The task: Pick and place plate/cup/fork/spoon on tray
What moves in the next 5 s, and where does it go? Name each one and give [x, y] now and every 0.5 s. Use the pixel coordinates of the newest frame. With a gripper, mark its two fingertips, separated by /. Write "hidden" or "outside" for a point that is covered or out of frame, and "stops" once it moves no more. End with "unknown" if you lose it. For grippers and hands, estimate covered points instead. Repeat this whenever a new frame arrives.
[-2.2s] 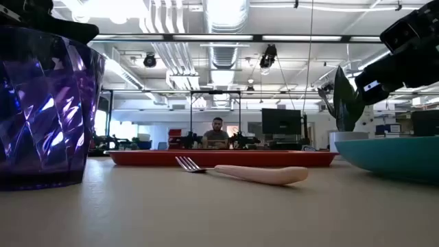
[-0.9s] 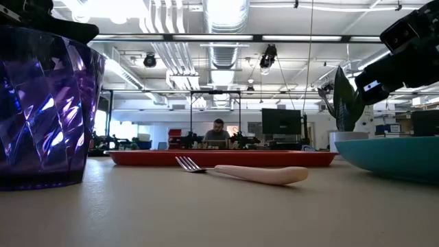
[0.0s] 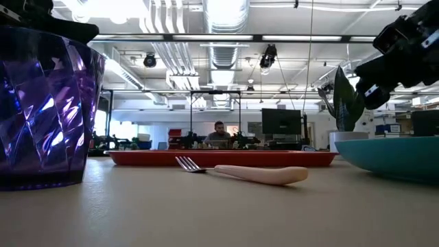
robot's left gripper: [95, 35]/[95, 35] [95, 35]/[95, 35] [95, 34]/[95, 34] [95, 34]/[95, 34] [95, 34]/[95, 34] [94, 17]/[94, 17] outside outside outside stops
robot's right gripper: [347, 93]/[346, 93] [326, 69]/[326, 69] [333, 4]/[333, 4] outside outside outside outside outside outside outside outside

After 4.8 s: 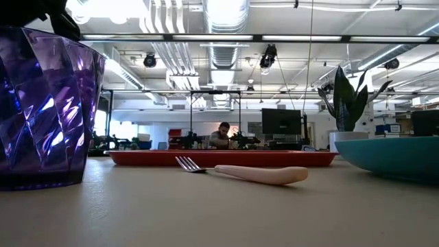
teal plate: [429, 159] [429, 159] [429, 159] [429, 159] [429, 159] [429, 159] [429, 159] [418, 160] [399, 161] [381, 162] [288, 67]
robot's right gripper: outside [342, 20]/[345, 28] [373, 16]/[372, 27] [409, 84]/[404, 88] [390, 128]/[388, 131] [370, 132]/[368, 138] [375, 138]/[370, 143] [386, 159]/[381, 163] [386, 170]/[384, 172] [355, 155]/[355, 156] [295, 90]/[295, 90]

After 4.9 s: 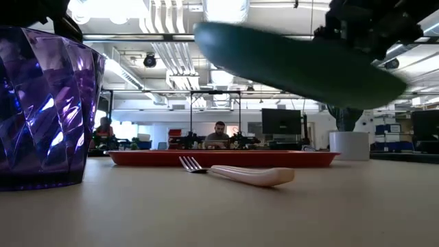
teal plate: [300, 66] [239, 72] [226, 126] [235, 134] [243, 143] [250, 147] [254, 147] stops
robot's left gripper: outside outside outside outside outside outside outside [108, 33]/[108, 33] [132, 18]/[132, 18] [132, 7]/outside [71, 41]/[71, 26]
robot's right gripper: [300, 94]/[300, 94] [270, 80]/[270, 80] [254, 120]/[254, 120] [252, 141]/[252, 141] [274, 156]/[274, 156] [277, 157]/[278, 157] [276, 153]/[280, 152] [245, 93]/[250, 96] [237, 35]/[240, 41] [241, 42]/[244, 47] [241, 42]/[243, 47]

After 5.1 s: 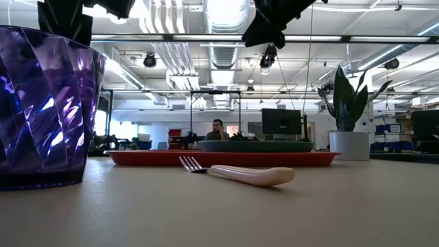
purple faceted cup: [36, 108] [36, 108] [36, 108] [47, 107] [103, 95] [157, 49] [158, 77] [160, 110] [171, 117] [169, 128] [168, 134]
robot's left gripper: [67, 42]/[66, 27] [57, 64]/[55, 51] [52, 82]/[50, 70] [50, 95]/[48, 89] [120, 74]/[120, 74] [142, 43]/[142, 43] [157, 69]/[157, 69] [153, 99]/[153, 99] [162, 106]/[162, 106] [162, 116]/[162, 116] [161, 122]/[161, 122]

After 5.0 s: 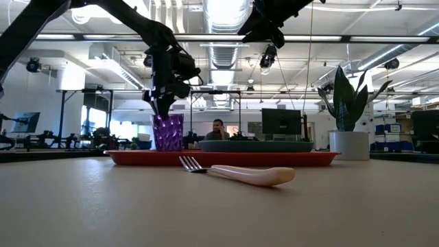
robot's left gripper: [161, 122]/[161, 122] [161, 122]/[162, 122] [166, 91]/[169, 91] [156, 40]/[159, 37] [151, 30]/[153, 26] [145, 35]/[148, 31] stops
robot's right gripper: [237, 37]/[240, 42] [237, 37]/[240, 42] [243, 44]/[245, 49] [257, 72]/[261, 77] [265, 129]/[269, 130] [247, 151]/[250, 152] [220, 137]/[223, 138] [275, 130]/[276, 130] [290, 145]/[290, 145] [290, 136]/[290, 135] [309, 141]/[309, 141]

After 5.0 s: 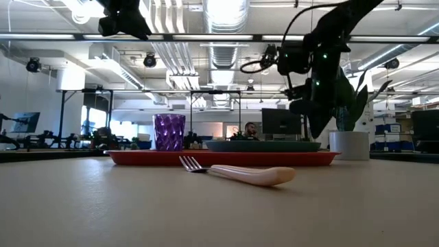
teal plate: [263, 148] [262, 148] [256, 148] stops
robot's right gripper: [309, 141]/[309, 141] [303, 147]/[303, 147] [288, 138]/[289, 138] [306, 146]/[306, 146] [295, 145]/[295, 145] [295, 142]/[295, 142] [302, 144]/[302, 144] [289, 139]/[289, 139] [296, 149]/[296, 149] [292, 144]/[292, 144] [283, 136]/[283, 136]

